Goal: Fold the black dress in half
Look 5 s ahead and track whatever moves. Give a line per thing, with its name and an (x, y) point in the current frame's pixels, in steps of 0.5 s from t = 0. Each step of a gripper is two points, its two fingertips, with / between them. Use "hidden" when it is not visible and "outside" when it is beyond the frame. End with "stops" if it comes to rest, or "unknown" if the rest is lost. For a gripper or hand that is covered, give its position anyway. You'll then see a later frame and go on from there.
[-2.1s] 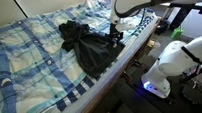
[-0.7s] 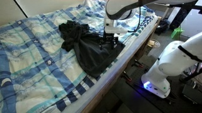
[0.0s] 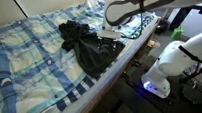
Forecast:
black dress: (90, 48) (90, 48) (90, 48) (90, 48) (90, 48) (90, 47) (88, 45) (87, 43) (86, 43) (86, 42) (85, 40)
gripper: (111, 53)/(100, 51) (115, 53)/(105, 51) (115, 54)/(105, 52) (111, 55)/(106, 55) (109, 56)/(108, 56) (108, 53)/(108, 53) (103, 40)/(102, 40) (95, 35)/(94, 35) (93, 34)/(92, 34) (89, 28)/(88, 28) (82, 23)/(81, 23)

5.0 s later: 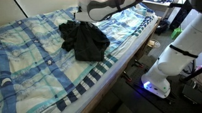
black dress: (85, 40) (84, 39) (84, 37) (82, 35) (80, 35) (80, 37) stops
gripper: (82, 23)/(81, 23) (79, 22)/(78, 22) (79, 19)/(79, 19) (73, 10)/(72, 10) (64, 15)/(64, 15) (69, 16)/(64, 13) (73, 10)/(63, 4) (77, 19)/(67, 14) (85, 30)/(76, 26) (88, 31)/(79, 27) (91, 36)/(83, 33)

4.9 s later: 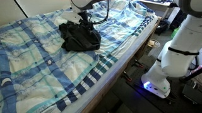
black dress: (80, 37) (80, 37) (80, 37) (80, 37) (80, 37) (80, 37) (79, 36) (78, 34) (77, 32) stops
gripper: (90, 34)/(82, 30) (93, 43)/(86, 40) (96, 52)/(91, 47) (99, 51)/(94, 46) (100, 50)/(97, 46) (99, 47)/(98, 47) (92, 33)/(92, 33) (82, 19)/(81, 19) (73, 12)/(73, 11) (72, 12)/(72, 11) (70, 10)/(70, 10)

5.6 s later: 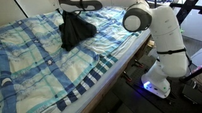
gripper: (67, 9)/(67, 8) (66, 15)/(66, 15) (67, 16)/(64, 11) (65, 10)/outside (64, 11)/(59, 2) (67, 19)/(63, 11) (71, 24)/(68, 18) (71, 25)/(68, 19) (70, 30)/(67, 24) (76, 35)/(72, 29) (82, 37)/(78, 32)

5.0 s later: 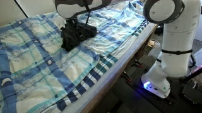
gripper: (82, 37)/(78, 32) (82, 38)/(78, 32) (85, 37)/(82, 31) (81, 39)/(76, 32) (82, 41)/(78, 34) (86, 39)/(81, 32) (85, 39)/(80, 32) (85, 39)/(80, 32) (84, 37)/(81, 33) (83, 35)/(82, 34) (85, 34)/(84, 33)

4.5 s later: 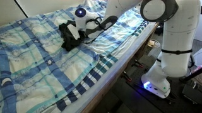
black dress: (76, 34) (77, 34) (84, 34) (90, 34) (90, 38) (89, 40) (91, 44) (97, 46) (101, 50) (101, 52) (101, 54)
gripper: (83, 35)/(82, 34) (84, 34)/(84, 33) (90, 28)/(89, 27) (93, 26)/(93, 25) (92, 32)/(92, 31) (92, 34)/(91, 33) (95, 40)/(95, 39) (104, 41)/(104, 40) (107, 44)/(107, 43) (106, 49)/(105, 47) (107, 52)/(103, 46)

